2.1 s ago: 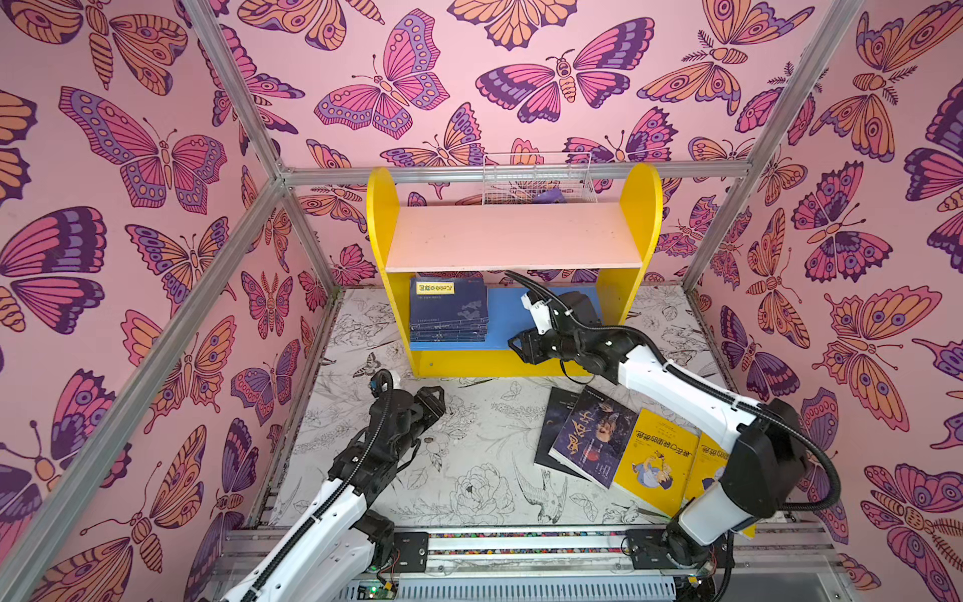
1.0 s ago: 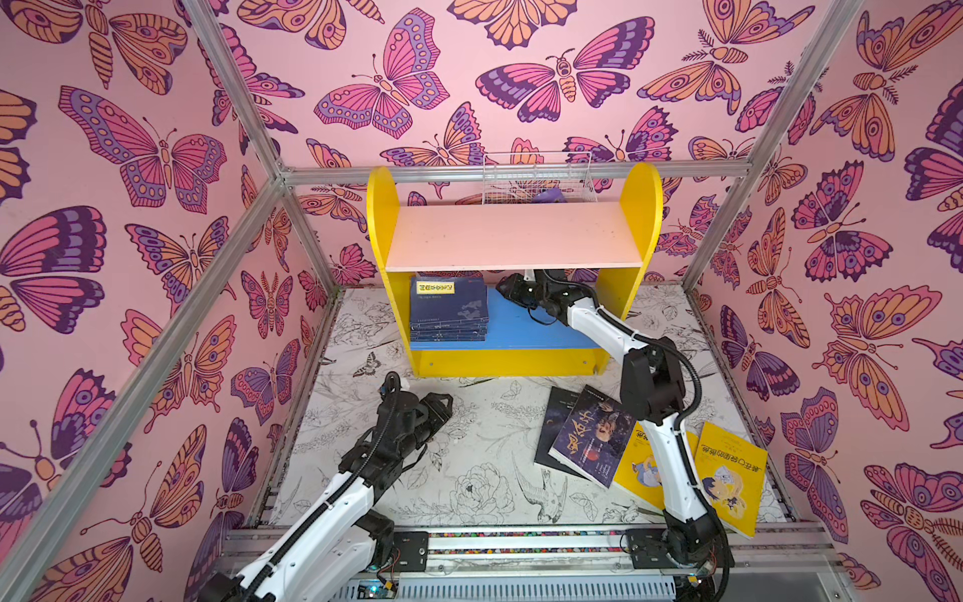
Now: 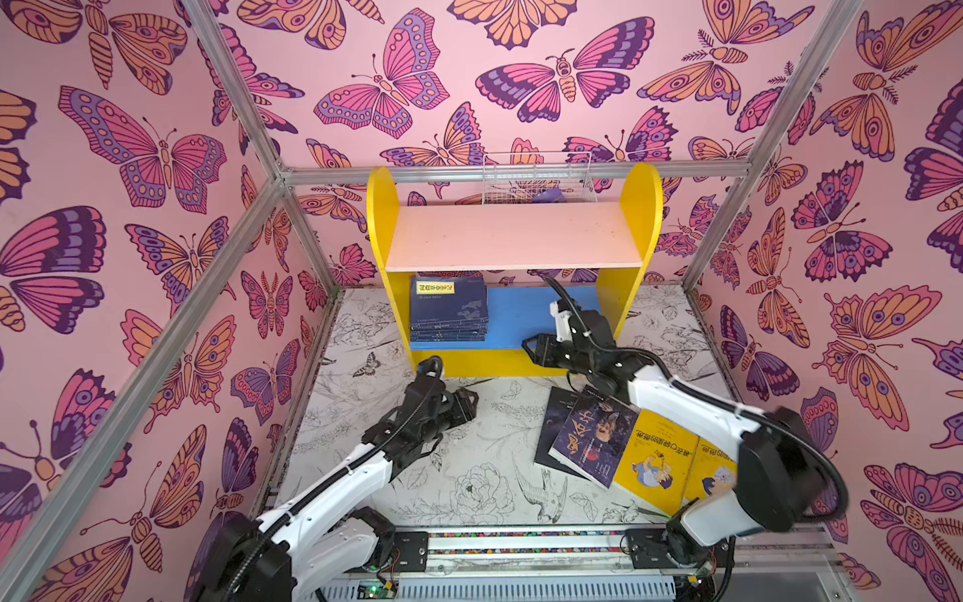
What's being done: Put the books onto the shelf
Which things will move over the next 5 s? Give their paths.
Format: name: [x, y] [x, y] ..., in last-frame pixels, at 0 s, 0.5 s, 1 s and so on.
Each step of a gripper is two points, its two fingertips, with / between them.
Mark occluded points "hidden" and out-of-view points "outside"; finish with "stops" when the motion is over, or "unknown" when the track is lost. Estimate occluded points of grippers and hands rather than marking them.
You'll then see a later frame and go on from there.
purple illustrated book: [593, 435] [593, 435] [593, 435] [576, 430] [563, 420] [548, 397] [541, 387] [537, 382] [540, 323] [561, 300] [563, 310]
left gripper: [476, 393]/[476, 411] [554, 406]/[548, 430] [572, 406]/[561, 432] [566, 405]/[553, 432] [553, 403]/[542, 426] [536, 400]/[529, 410] [531, 396]/[525, 404] [527, 394]/[522, 402] [485, 384]/[477, 413] [481, 391]/[474, 420] [484, 394]/[476, 421]
right gripper: [524, 343]/[534, 361] [618, 412]/[617, 430] [632, 427]/[635, 445] [597, 416]/[596, 436] [583, 411]/[583, 427] [569, 397]/[575, 406] [550, 383]/[558, 391] [545, 375]/[552, 384] [547, 320]/[552, 332] [557, 307]/[560, 316] [564, 306]/[567, 316]

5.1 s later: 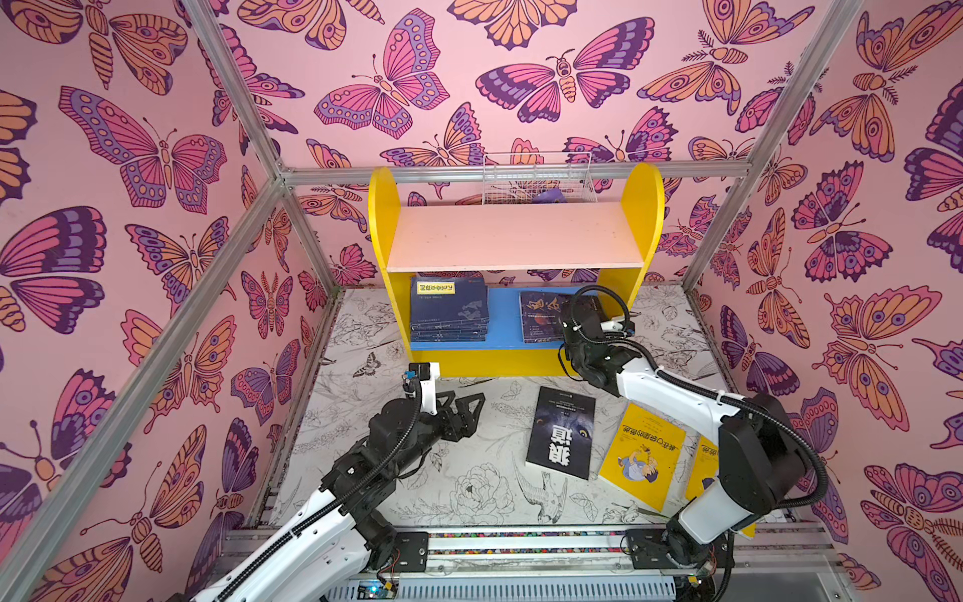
black book with white characters: [561, 432] [561, 432] [561, 432] [561, 432] [561, 432] [561, 432] [560, 432] [547, 426] [554, 421] [553, 420] [549, 415]
left gripper: [484, 394]/[477, 421] [488, 396]/[481, 423] [493, 396]/[485, 423] [497, 396]/[489, 423] [498, 397]/[490, 424] [511, 413]/[503, 437] [538, 422]/[530, 448] [529, 417]/[520, 441] [541, 418]/[532, 446] stops
right gripper: [566, 307]/[569, 318] [580, 310]/[580, 326] [573, 329]/[563, 346] [574, 349]/[564, 368] [565, 339]/[556, 356] [575, 346]/[568, 363] [593, 404]/[598, 429] [569, 408]/[579, 426] [563, 396]/[573, 411] [571, 400]/[580, 419] [563, 398]/[574, 413]

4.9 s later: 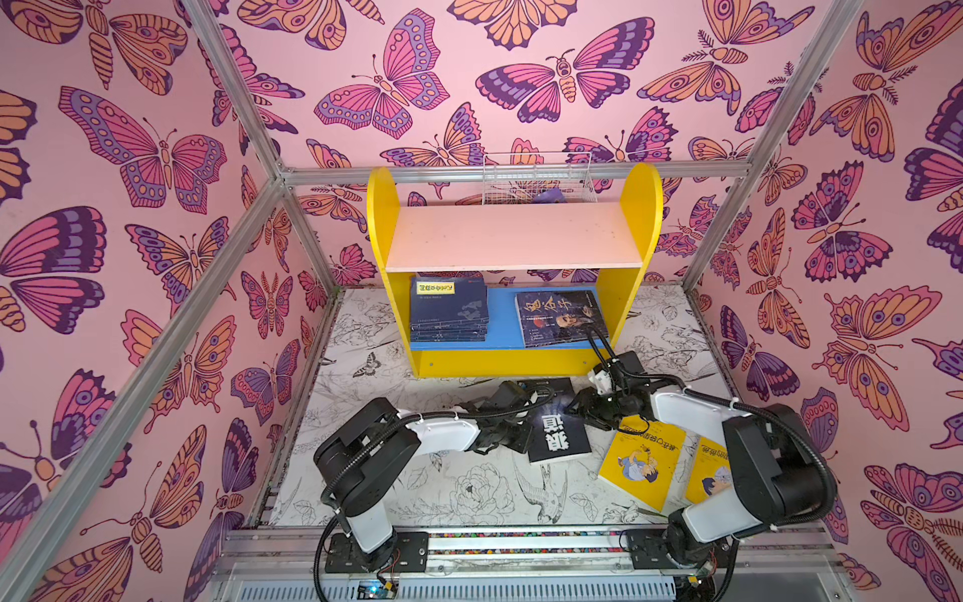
black book with white characters: [552, 420] [543, 410] [543, 406] [540, 387] [536, 372] [532, 358] [532, 361] [537, 390] [545, 342] [557, 291] [559, 300]
left gripper: [537, 418]/[528, 445] [535, 424]/[526, 450] [524, 425]/[517, 447] [516, 408]/[511, 426] [521, 399]/[515, 414] [525, 389]/[518, 402] [527, 393]/[520, 403] [525, 417]/[519, 424] [508, 391]/[500, 410] [494, 387]/[485, 417] [499, 390]/[490, 420]
right gripper: [567, 402]/[578, 420] [556, 395]/[567, 405] [557, 395]/[566, 404] [560, 382]/[568, 389] [561, 370]/[569, 378] [562, 359]/[570, 368] [562, 353]/[569, 362] [560, 355]/[567, 364] [575, 320]/[580, 329] [593, 277]/[594, 289] [589, 291]/[589, 303]

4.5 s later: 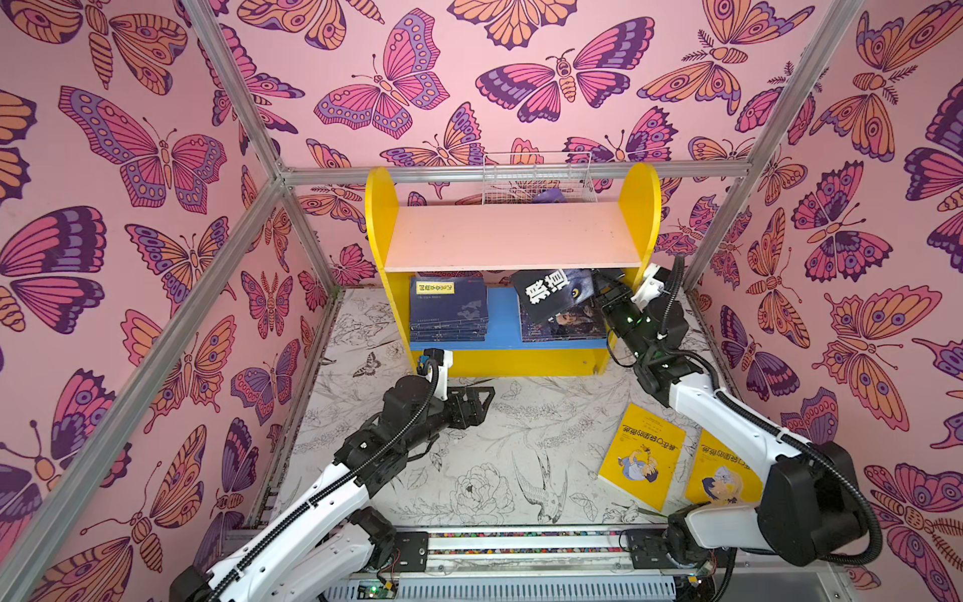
black book with white characters: [557, 290] [559, 301] [561, 312] stops
left gripper: [494, 387]/[484, 417] [500, 391]/[491, 420] [506, 394]/[497, 423] [524, 376]/[515, 402] [518, 381]/[510, 405] [511, 385]/[505, 408] [508, 386]/[502, 409] [506, 387]/[501, 410] [509, 388]/[503, 412] [514, 392]/[508, 416] [567, 415]/[556, 437]
right gripper: [593, 277]/[594, 289] [589, 292]/[589, 304] [585, 307]/[584, 319] [587, 313]/[581, 330] [593, 330]/[584, 349] [573, 344]/[567, 365] [551, 355]/[546, 379] [558, 335]/[554, 358] [563, 333]/[559, 356] [571, 338]/[568, 361] [632, 395]/[636, 418]

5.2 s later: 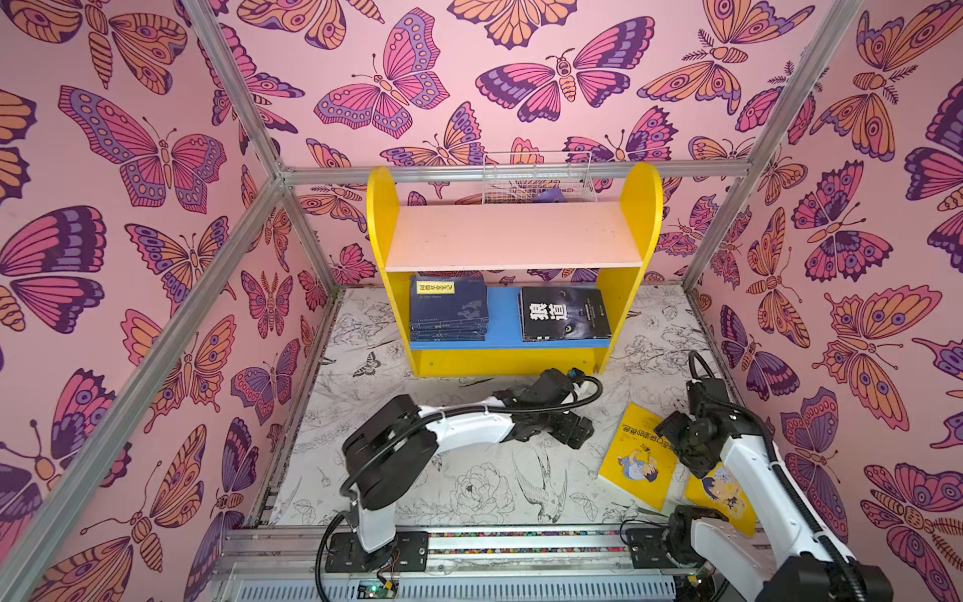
yellow cartoon book: [643, 456] [624, 441] [609, 422] [606, 415] [605, 392] [591, 364] [546, 334] [551, 319] [548, 315] [542, 304] [546, 299]
left gripper: [593, 426]/[579, 447] [608, 437]/[594, 457] [599, 426]/[585, 446] [596, 423]/[582, 442] [573, 415]/[554, 437] [549, 405]/[525, 431] [543, 395]/[521, 423] [543, 377]/[525, 407] [541, 362]/[525, 390] [527, 342]/[517, 360] [524, 324]/[520, 332]
right gripper: [662, 423]/[670, 445] [641, 430]/[657, 463] [617, 419]/[636, 447] [610, 413]/[627, 432] [612, 397]/[624, 411] [602, 376]/[609, 387] [554, 347]/[561, 357] [555, 331]/[562, 342] [553, 329]/[560, 341] [579, 333]/[585, 353] [616, 353]/[621, 384]

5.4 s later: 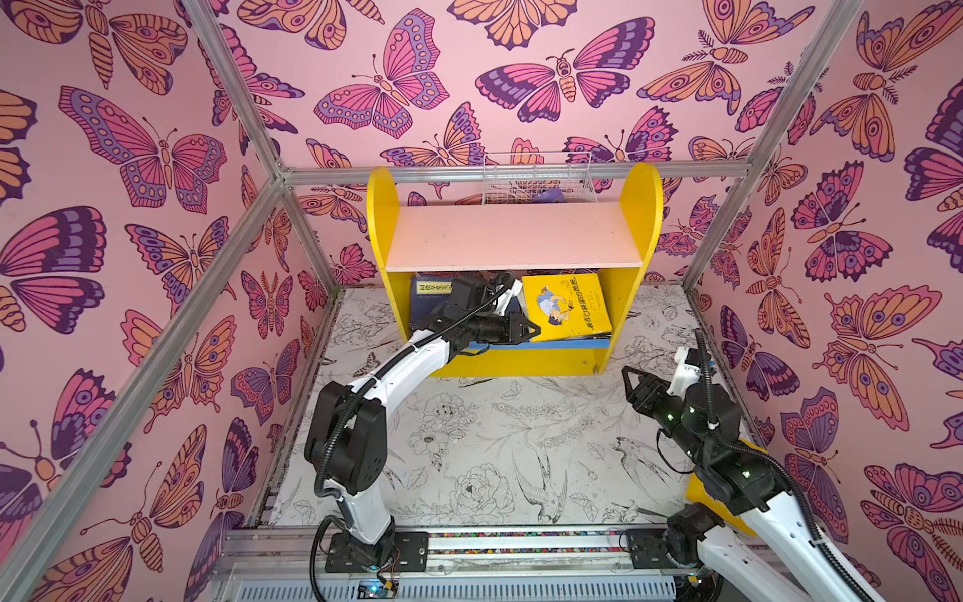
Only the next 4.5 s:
yellow bookshelf: [512, 283] [520, 282] [528, 282] stops
left gripper: [539, 325]/[536, 334] [546, 326]/[544, 336] [552, 325]/[552, 337] [557, 318]/[558, 338] [552, 319]/[551, 343] [517, 352]/[517, 378] [458, 390]/[468, 418] [442, 388]/[457, 417] stops
right gripper: [623, 367]/[629, 399] [613, 367]/[620, 397] [603, 367]/[611, 395] [587, 366]/[597, 391] [579, 362]/[588, 386] [570, 364]/[572, 386] [560, 350]/[556, 371] [553, 343]/[549, 364] [546, 334]/[542, 355] [539, 328]/[536, 349]

